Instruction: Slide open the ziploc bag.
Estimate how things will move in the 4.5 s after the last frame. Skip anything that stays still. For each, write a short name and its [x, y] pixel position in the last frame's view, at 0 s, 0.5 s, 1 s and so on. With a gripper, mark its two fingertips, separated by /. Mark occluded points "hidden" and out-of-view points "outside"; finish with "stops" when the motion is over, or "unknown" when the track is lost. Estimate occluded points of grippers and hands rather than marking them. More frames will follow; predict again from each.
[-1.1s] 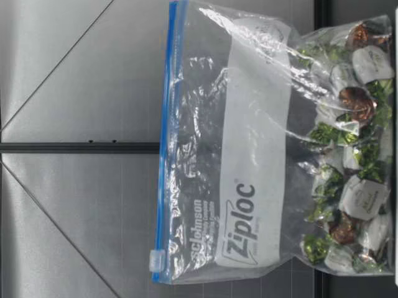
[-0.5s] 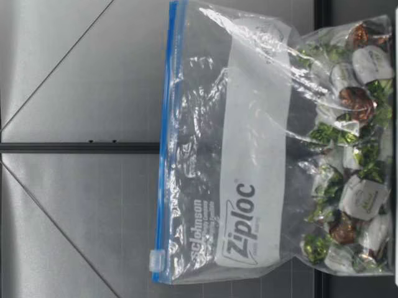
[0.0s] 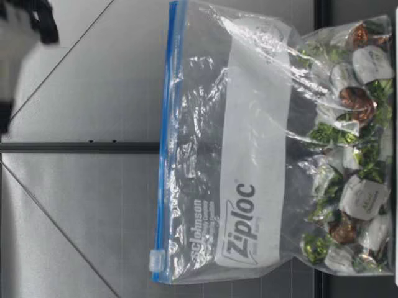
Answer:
translucent plastic zipper slider: [157, 261] [157, 261] hidden hidden hidden hidden hidden hidden hidden [172, 18]
robot's left gripper: outside outside outside outside outside outside outside outside outside [101, 290]/outside
robot's right gripper: outside/[4, 122] [62, 254]/[96, 231] [126, 284]/[149, 256] [151, 277]/[160, 265] [159, 219]/[161, 218] [189, 82]/[189, 84] outside outside outside/[204, 0] [121, 30]/[138, 48]

